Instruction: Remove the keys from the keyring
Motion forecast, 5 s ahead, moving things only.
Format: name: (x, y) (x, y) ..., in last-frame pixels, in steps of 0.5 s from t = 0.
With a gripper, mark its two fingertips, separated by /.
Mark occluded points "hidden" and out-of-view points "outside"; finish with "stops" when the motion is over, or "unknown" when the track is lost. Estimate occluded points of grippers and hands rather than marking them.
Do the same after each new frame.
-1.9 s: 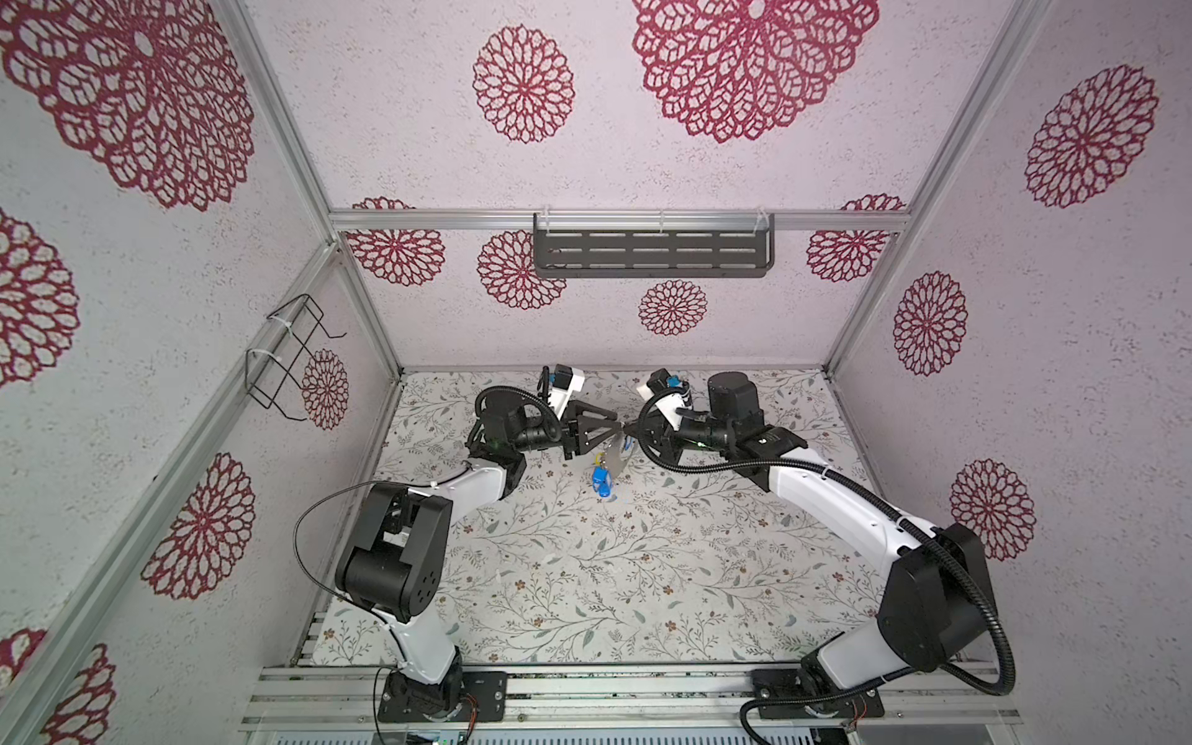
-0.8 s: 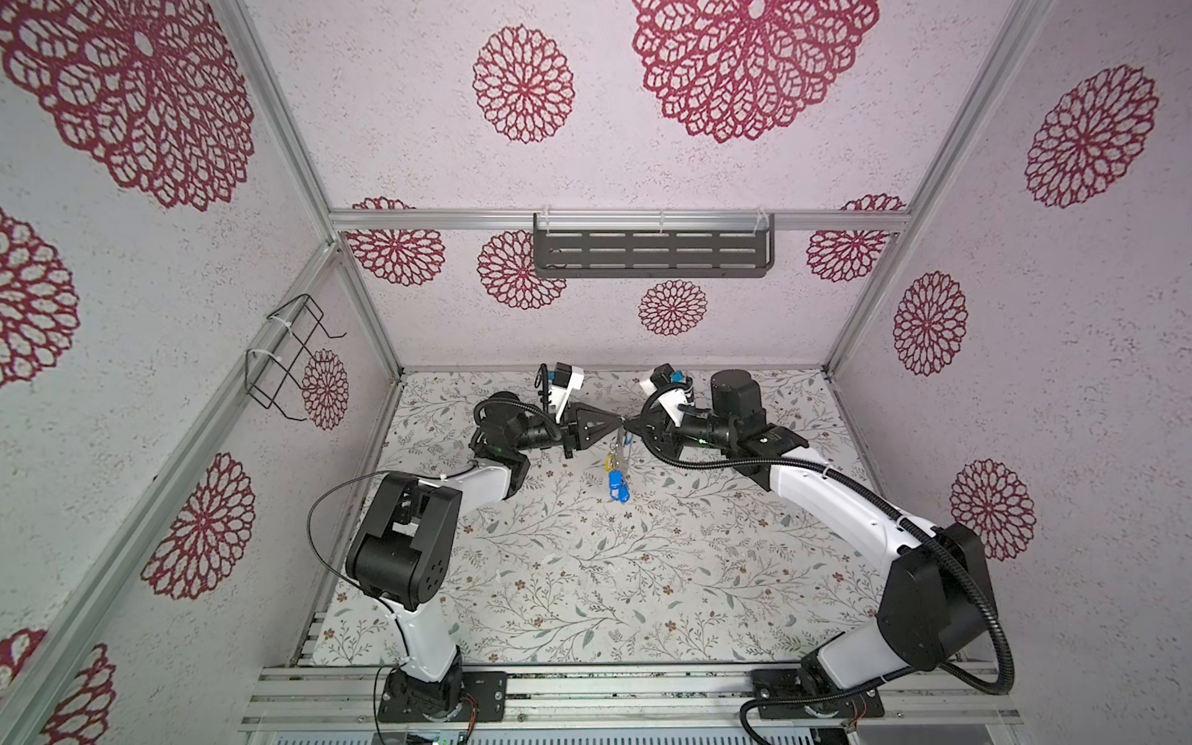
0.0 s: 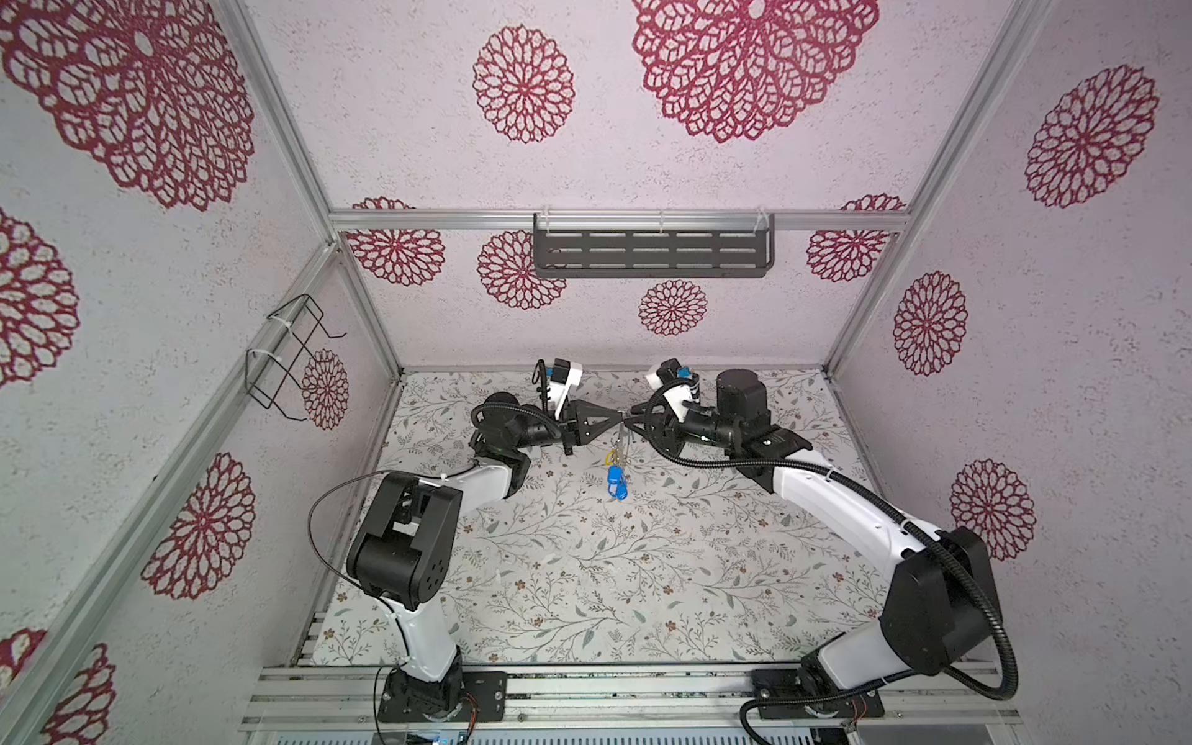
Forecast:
large grey keyring with tagged keys: (617, 451) (618, 445) (611, 439) (609, 437) (614, 436) (615, 428) (611, 421) stops
key with blue tag: (626, 434) (629, 428) (627, 424) (627, 419) (628, 412) (629, 404) (629, 404) (626, 406) (619, 412) (609, 431) (633, 439)
left gripper: (620, 415)/(620, 419) (622, 410)/(622, 413) (622, 407)/(622, 411) (622, 405)/(622, 408) (622, 400)/(622, 404) (620, 389)/(621, 392) (620, 386)/(622, 389) (617, 386)/(619, 389) (612, 380)/(615, 383) (602, 371)/(606, 374) (598, 377)/(601, 381)
right gripper: (631, 408)/(626, 423) (648, 408)/(637, 423) (640, 406)/(628, 422) (634, 404)/(622, 420) (633, 405)/(624, 418) (633, 407)/(626, 416) (632, 411)/(627, 418) (628, 415)/(624, 421) (621, 421)/(617, 427) (612, 439)/(609, 444) (635, 446)/(631, 452)

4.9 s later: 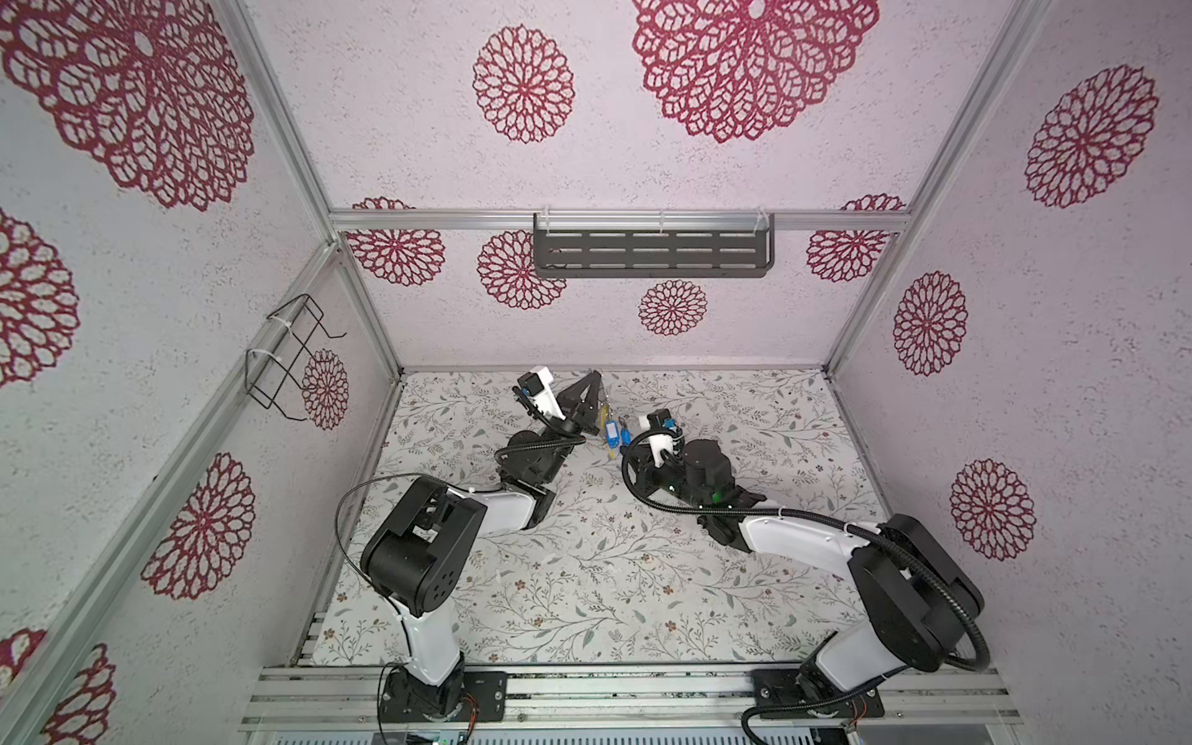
large grey keyring with tagged keys: (603, 410) (621, 434) (639, 459) (624, 471) stops
key with blue tag: (624, 436) (670, 453) (717, 470) (717, 481) (713, 471) hidden hidden (732, 492) stops
left gripper: (596, 371)/(600, 374) (605, 404)/(608, 409) (615, 438)/(617, 444) (590, 464)/(592, 469) (583, 454)/(581, 482) (580, 444)/(578, 470) (574, 440)/(572, 465) (567, 443)/(565, 468) (566, 443)/(564, 466) (564, 438)/(562, 461) (462, 435)/(517, 441)
right gripper: (626, 443)/(622, 449) (670, 459)/(665, 464) (714, 474)/(708, 479) (715, 486)/(710, 492) (710, 481)/(706, 486) (729, 474)/(726, 483) (768, 468)/(744, 476) (812, 461)/(758, 465) (831, 473)/(771, 469) (853, 498)/(784, 482) (848, 493)/(777, 476)

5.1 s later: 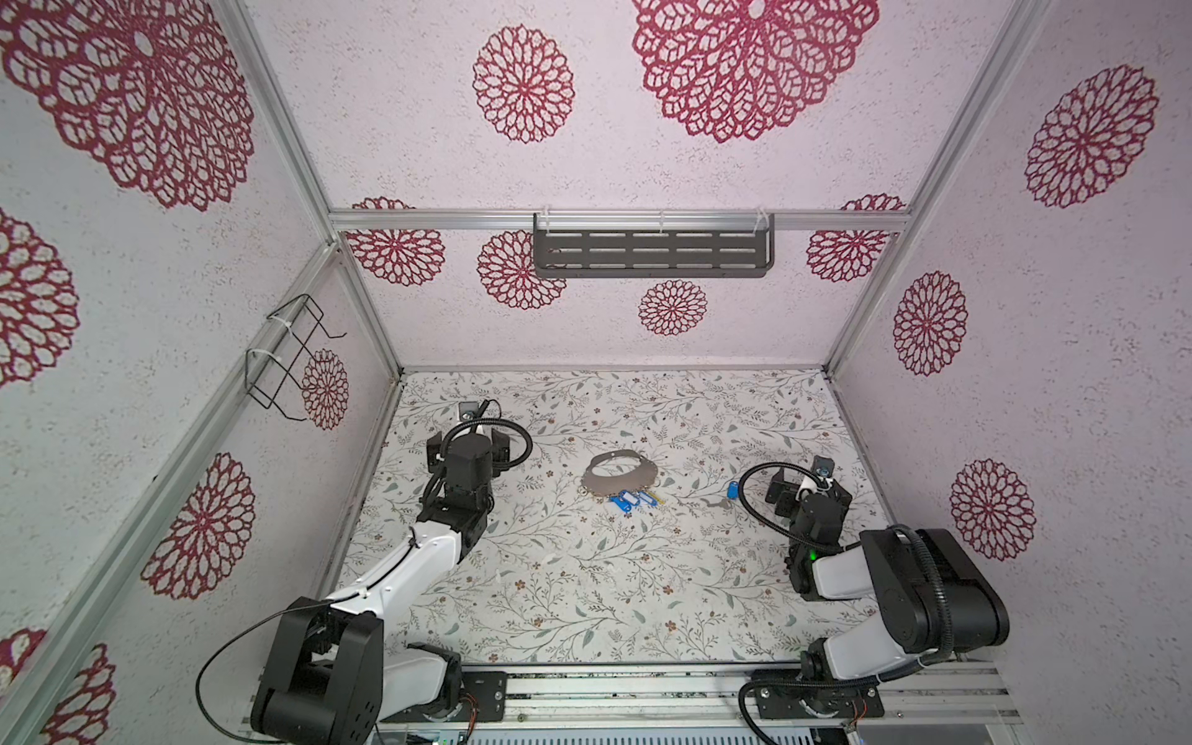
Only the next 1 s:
left gripper: (438, 436)/(507, 438) (406, 453)/(475, 454) (405, 468)/(469, 464)

